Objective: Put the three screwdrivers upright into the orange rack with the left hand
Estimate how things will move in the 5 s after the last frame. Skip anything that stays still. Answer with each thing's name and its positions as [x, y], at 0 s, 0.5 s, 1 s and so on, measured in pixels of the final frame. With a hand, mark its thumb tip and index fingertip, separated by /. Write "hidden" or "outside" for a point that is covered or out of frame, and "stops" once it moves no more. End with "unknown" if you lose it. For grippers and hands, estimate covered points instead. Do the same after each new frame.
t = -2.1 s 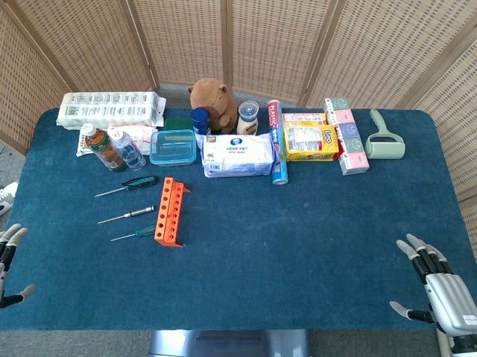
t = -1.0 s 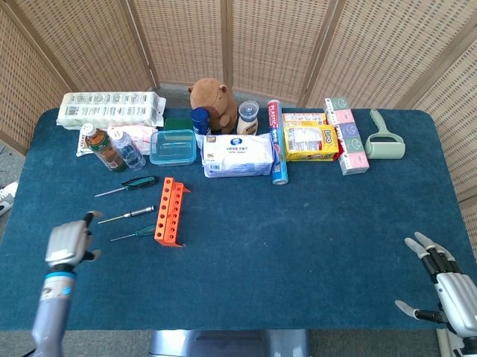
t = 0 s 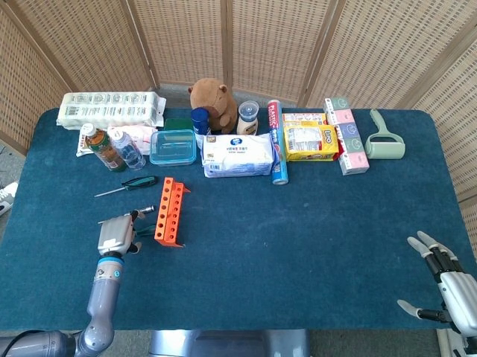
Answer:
small green-handled screwdriver: [138, 234] [138, 234] [138, 234] [139, 232] [139, 230] [132, 231] [123, 233] [122, 235] [127, 243] [131, 252] [133, 243]
left robot hand: [140, 243]/[145, 216] [151, 241]/[156, 216] [153, 239]/[157, 218] [154, 237]/[156, 222] [150, 236]/[154, 225] [138, 238]/[145, 229] [126, 239]/[135, 229] [124, 240]/[133, 228] [125, 248]/[136, 238] [125, 257]/[138, 249] [125, 250]/[136, 238]
right robot hand: [397, 300]/[408, 238] [398, 300]/[408, 238] [397, 301]/[407, 239] [396, 302]/[406, 239] [394, 302]/[404, 239] [392, 303]/[401, 239] [389, 303]/[397, 241] stops

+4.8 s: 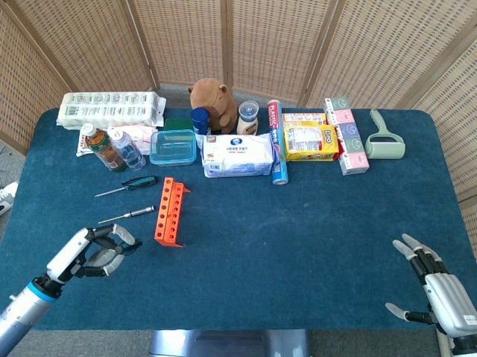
small green-handled screwdriver: [132, 248] [136, 237] [138, 232] [140, 229] [142, 229] [148, 229] [151, 229] [154, 232] stops
left robot hand: [123, 254]/[134, 243] [128, 242]/[139, 230] [132, 238]/[141, 225] [134, 235]/[143, 223] [137, 235]/[145, 222] [141, 234]/[150, 221] [145, 234]/[154, 221] [147, 235]/[155, 223] [147, 234]/[156, 222] [146, 242]/[151, 208] [123, 231]/[124, 193]

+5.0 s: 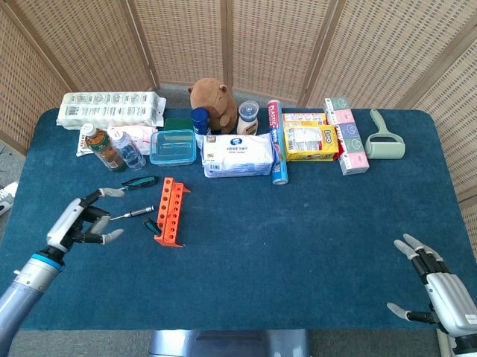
left robot hand: [123, 231]/[124, 193] [107, 223]/[105, 189] [122, 224]/[121, 190] [137, 241]/[144, 203] [143, 253]/[152, 213] [140, 251]/[148, 211] [141, 252]/[149, 213] [140, 258]/[149, 219] [137, 256]/[145, 216] [117, 238]/[121, 200] [117, 227]/[116, 203]

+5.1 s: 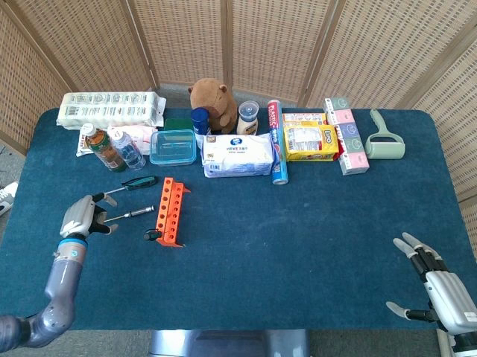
left robot hand: [118, 225]/[116, 205] [125, 219]/[124, 202] [136, 218]/[134, 203] [142, 217]/[140, 203] [144, 215]/[145, 204] [145, 215]/[146, 206] [145, 216]/[147, 209] [139, 213]/[142, 206] [128, 209]/[133, 199] [127, 214]/[132, 204] [127, 222]/[133, 211]

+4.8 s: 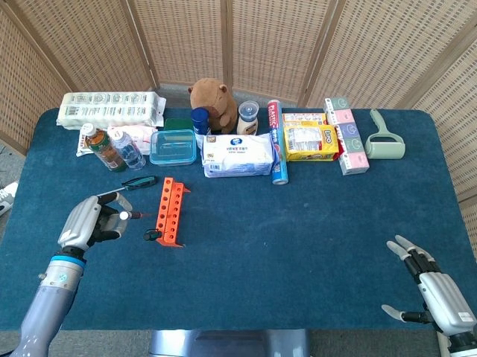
silver precision screwdriver: [134, 216] [137, 220] [141, 224] [143, 228] [142, 228] [140, 226] [142, 227] [144, 228] [143, 229] [142, 225] [145, 221]
left robot hand: [126, 219]/[131, 209] [129, 225]/[134, 214] [131, 231]/[137, 219] [133, 235]/[139, 224] [132, 234]/[137, 224] [131, 231]/[137, 221] [134, 232]/[139, 222] [135, 233]/[140, 222] [134, 234]/[140, 223] [133, 230]/[138, 219] [137, 225]/[141, 214]

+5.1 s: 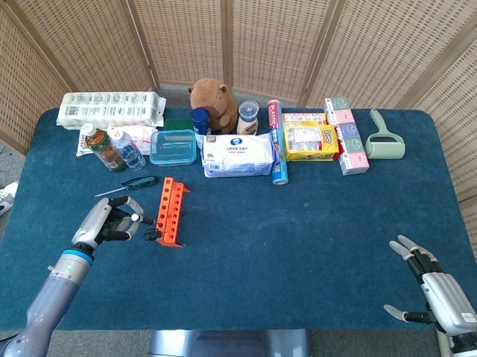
silver precision screwdriver: [146, 220] [149, 220] [148, 220] [151, 221] [154, 223] [156, 223] [161, 222] stops
left robot hand: [138, 223]/[142, 213] [141, 223]/[145, 213] [140, 222]/[145, 213] [142, 222]/[148, 214] [146, 224]/[151, 216] [148, 223]/[154, 216] [149, 222]/[154, 216] [147, 221]/[151, 214] [154, 228]/[161, 200] [156, 228]/[164, 196] [162, 231]/[169, 199]

